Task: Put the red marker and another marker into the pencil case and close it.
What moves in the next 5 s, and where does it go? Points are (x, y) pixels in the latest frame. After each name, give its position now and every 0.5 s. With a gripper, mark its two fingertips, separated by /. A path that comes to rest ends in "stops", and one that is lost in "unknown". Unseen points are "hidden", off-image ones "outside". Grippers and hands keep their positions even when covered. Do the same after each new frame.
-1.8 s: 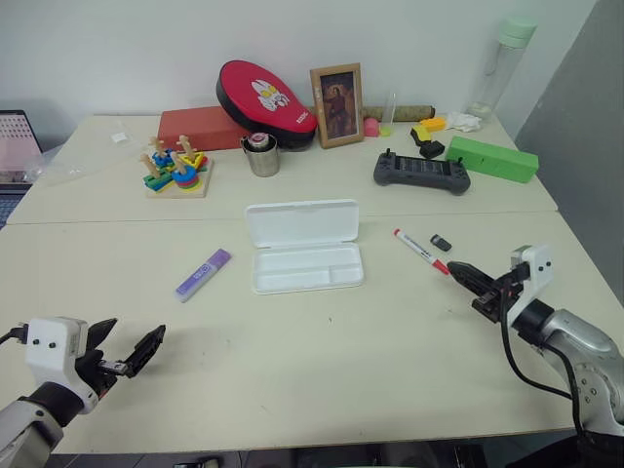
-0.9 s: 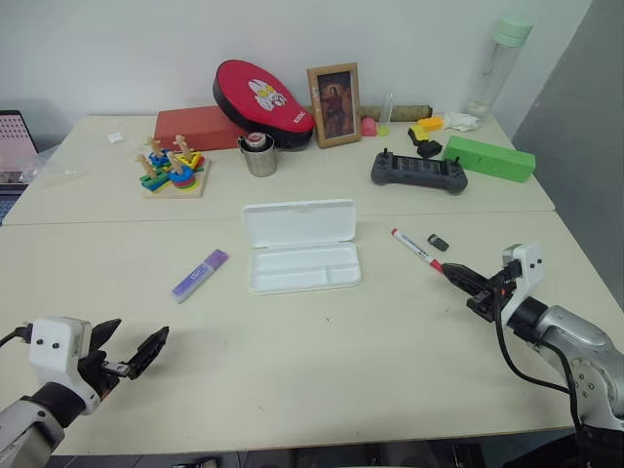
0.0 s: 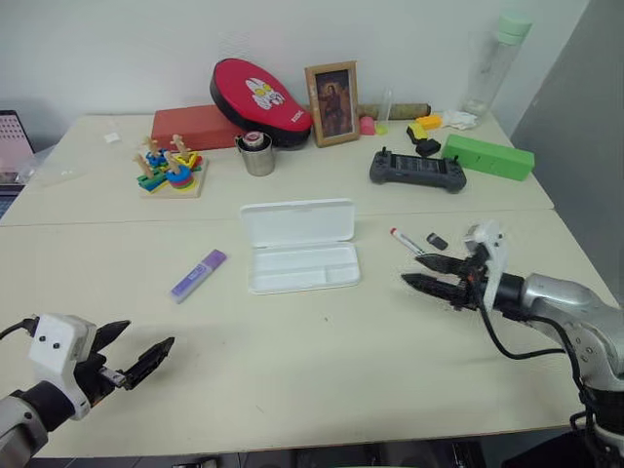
white plastic pencil case: (302, 247) (302, 247) (302, 247) (302, 247) (302, 247) (305, 253) (311, 282) (317, 298) stops
left gripper: (130, 322)/(174, 338) (155, 299)/(193, 322) (153, 301)/(193, 323) (153, 302)/(194, 323) (155, 302)/(196, 323) (158, 304)/(199, 324) (160, 304)/(200, 325) (160, 303)/(199, 325) (178, 298)/(212, 329) (207, 291)/(233, 336) (221, 269)/(243, 323)
right gripper: (415, 257)/(402, 276) (333, 273)/(336, 307) (329, 279)/(334, 311) (331, 277)/(334, 307) (335, 278)/(336, 296) (339, 288)/(340, 297) (352, 317)/(354, 324) (357, 322)/(361, 340) (368, 301)/(372, 326) (385, 270)/(386, 298) (401, 254)/(396, 277)

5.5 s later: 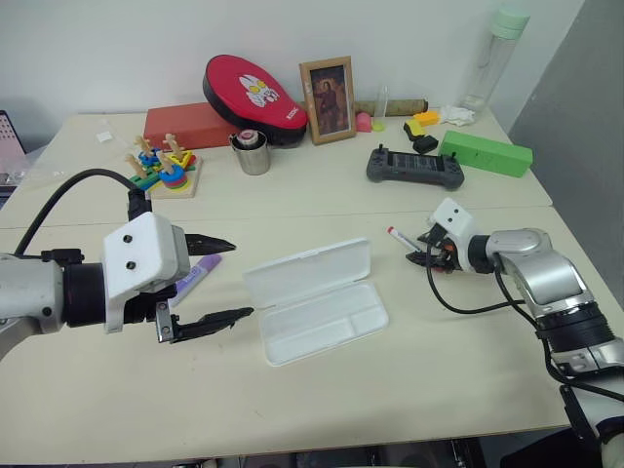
red and white marker: (419, 251) (417, 251) (410, 255) (381, 271) (353, 287) (335, 297) (336, 303) stops
left gripper: (235, 247)/(253, 310) (233, 244)/(251, 306) (230, 243)/(249, 304) (227, 241)/(247, 300) (224, 240)/(245, 297) (222, 239)/(244, 295) (186, 229)/(216, 272) (150, 241)/(187, 267) (157, 251)/(191, 270) (177, 260)/(205, 276) (189, 267)/(206, 277)
right gripper: (417, 239)/(406, 256) (417, 245)/(408, 256) (410, 252)/(404, 258) (381, 267)/(378, 275) (352, 282)/(352, 291) (332, 287)/(335, 304) (329, 269)/(333, 300) (327, 252)/(331, 287) (327, 245)/(329, 282) (329, 245)/(332, 281) (330, 249)/(333, 285)

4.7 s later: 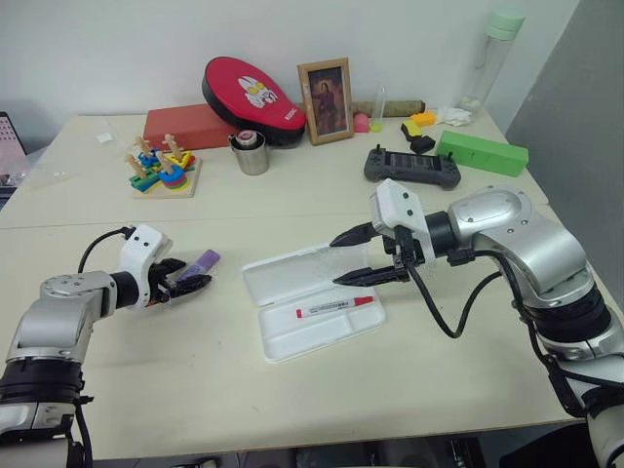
purple highlighter marker: (197, 276) (191, 277) (182, 274) (206, 281) (257, 311) (290, 340) (300, 339) (307, 337) stops
left gripper: (185, 263)/(211, 278) (191, 269)/(203, 277) (183, 266)/(194, 275) (210, 271)/(221, 286) (265, 299)/(273, 322) (295, 329)/(302, 351) (306, 319)/(313, 349) (313, 309)/(323, 350) (273, 275)/(282, 333) (270, 213)/(285, 278) (285, 211)/(299, 276)
right gripper: (330, 245)/(332, 281) (330, 252)/(333, 288) (333, 257)/(337, 293) (348, 263)/(354, 298) (360, 267)/(368, 303) (361, 266)/(370, 301) (361, 266)/(370, 301) (362, 266)/(370, 301) (383, 242)/(385, 274) (418, 219)/(410, 244) (437, 219)/(426, 237)

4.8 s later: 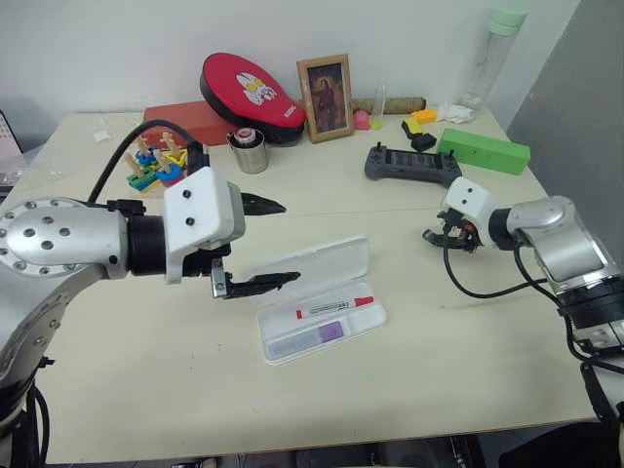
small dark eraser: (437, 241) (437, 241) (437, 241) (419, 256) (385, 282) (370, 306) (366, 318) stops
left gripper: (286, 210)/(300, 275) (284, 213)/(298, 277) (282, 216)/(296, 279) (282, 223)/(293, 284) (284, 233)/(292, 293) (273, 235)/(280, 292) (269, 233)/(276, 288) (247, 209)/(263, 260) (226, 195)/(249, 237) (247, 212)/(261, 239) (267, 230)/(273, 242)
right gripper: (437, 215)/(424, 236) (438, 224)/(428, 238) (440, 232)/(432, 241) (418, 251)/(414, 259) (381, 277)/(381, 287) (366, 300)/(366, 311) (355, 290)/(358, 308) (360, 270)/(362, 284) (371, 251)/(371, 254) (386, 249)/(386, 252) (401, 247)/(401, 250)

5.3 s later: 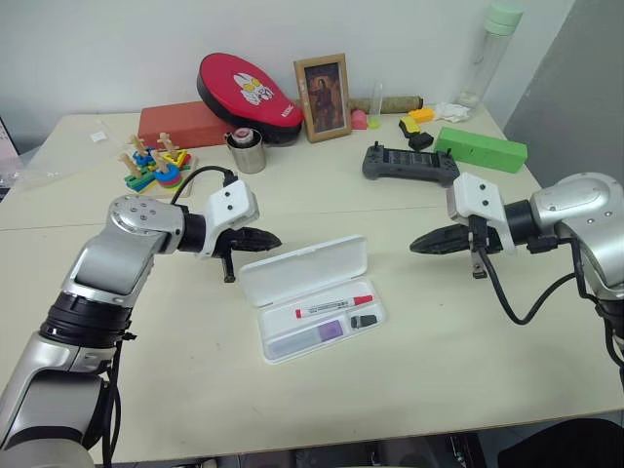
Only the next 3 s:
white plastic pencil case: (318, 300) (319, 305) (321, 312) (323, 318) stops
left gripper: (280, 241)/(281, 244) (294, 260)/(295, 263) (305, 281)/(306, 284) (316, 302)/(317, 305) (296, 306)/(297, 309) (268, 302)/(269, 305) (241, 298)/(242, 301)
right gripper: (410, 246)/(410, 249) (404, 251)/(404, 254) (401, 254)/(401, 257) (397, 257)/(397, 260) (394, 261)/(394, 264) (391, 263)/(391, 266) (388, 266)/(388, 269)

